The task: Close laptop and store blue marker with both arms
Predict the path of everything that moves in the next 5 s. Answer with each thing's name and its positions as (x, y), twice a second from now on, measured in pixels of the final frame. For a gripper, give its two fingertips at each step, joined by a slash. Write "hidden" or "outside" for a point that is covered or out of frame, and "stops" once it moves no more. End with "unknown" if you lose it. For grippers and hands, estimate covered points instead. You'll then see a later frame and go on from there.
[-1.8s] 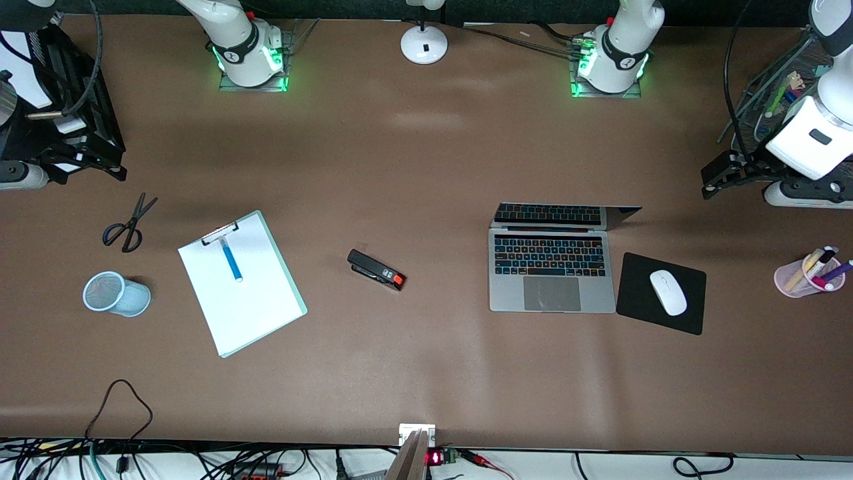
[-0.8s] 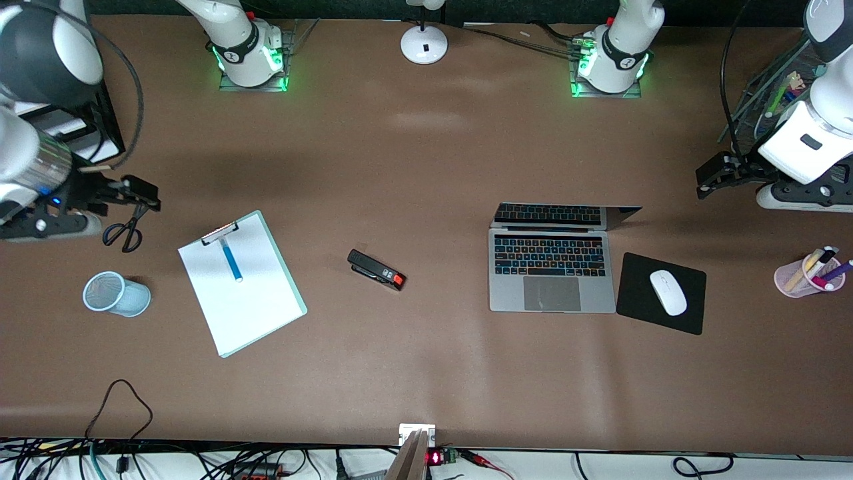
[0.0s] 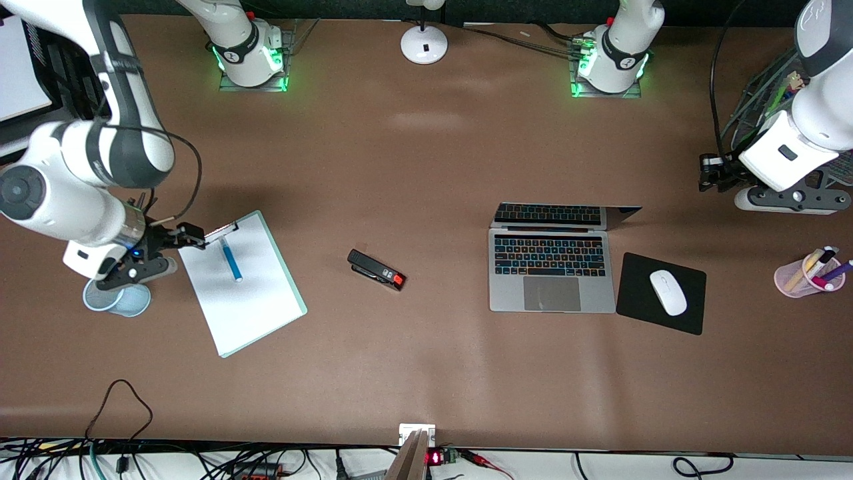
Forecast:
blue marker: (232, 260) (232, 260) (232, 260) (232, 260) (232, 260) (232, 260) (218, 271) (166, 275) (114, 279) (77, 284) (101, 289)
robot's left gripper: (700, 188)/(720, 188) (688, 172)/(689, 172) (614, 161)/(615, 161) (570, 180)/(570, 180) (562, 199)/(562, 199) (562, 228)/(563, 228) (570, 256)/(571, 256) (570, 282)/(571, 282) (561, 295)/(561, 295) (556, 297)/(557, 297) (556, 301)/(556, 301)
robot's right gripper: (164, 263)/(202, 250) (189, 278)/(216, 264) (214, 282)/(234, 269) (224, 283)/(241, 272) (230, 282)/(245, 273) (235, 283)/(240, 279) (217, 290)/(223, 286) (172, 286)/(178, 280) (93, 281)/(98, 273) (92, 296)/(97, 289) (113, 302)/(117, 295)

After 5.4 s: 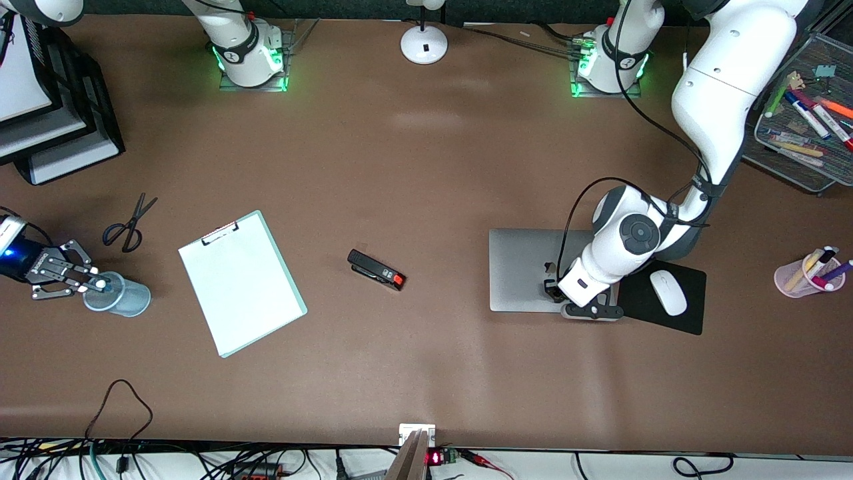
robot's left gripper: (556, 301)/(556, 301) (572, 295)/(572, 295) (595, 256)/(595, 256) (617, 226)/(621, 227) (623, 215)/(662, 221) (645, 212)/(699, 217) (696, 199)/(749, 201) (699, 179)/(750, 181) stops
robot's right gripper: (110, 294)/(115, 286) (90, 306)/(110, 271) (94, 312)/(113, 272) (103, 295)/(132, 267) (105, 250)/(146, 236) (97, 195)/(145, 191) (75, 149)/(127, 149) (63, 136)/(117, 137) (67, 153)/(120, 153) (73, 159)/(125, 160) (75, 162)/(127, 162)

